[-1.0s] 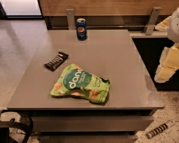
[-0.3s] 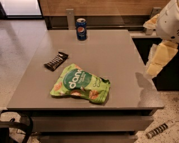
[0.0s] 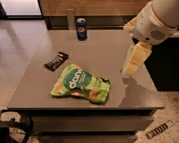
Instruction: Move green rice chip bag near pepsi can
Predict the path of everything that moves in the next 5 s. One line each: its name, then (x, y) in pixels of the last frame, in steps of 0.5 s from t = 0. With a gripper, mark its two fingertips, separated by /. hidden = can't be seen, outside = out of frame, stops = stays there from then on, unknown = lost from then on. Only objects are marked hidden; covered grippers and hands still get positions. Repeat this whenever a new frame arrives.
green rice chip bag: (80, 84) (80, 84) (80, 84) (80, 84) (80, 84) (80, 80) (80, 80) (82, 78) (89, 75) (106, 56) (116, 42)
robot gripper: (126, 75)/(124, 27) (105, 81)/(106, 36) (89, 90)/(93, 48) (88, 98)/(91, 59) (88, 99)/(91, 64) (89, 93)/(92, 77) (90, 91)/(92, 79) (92, 89)/(94, 78) (97, 83)/(100, 73) (114, 64)/(115, 55) (123, 50)/(124, 42)

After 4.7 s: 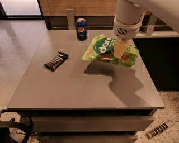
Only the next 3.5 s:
green rice chip bag: (110, 51) (120, 38) (123, 33) (121, 31) (116, 29) (113, 28) (113, 29) (114, 35)
robot gripper: (117, 58)/(119, 50) (126, 46)/(127, 38) (128, 40)/(130, 33) (127, 38)/(128, 31) (123, 36)/(124, 29) (120, 35)/(121, 29) (119, 36)/(121, 29) (119, 37)/(120, 26)

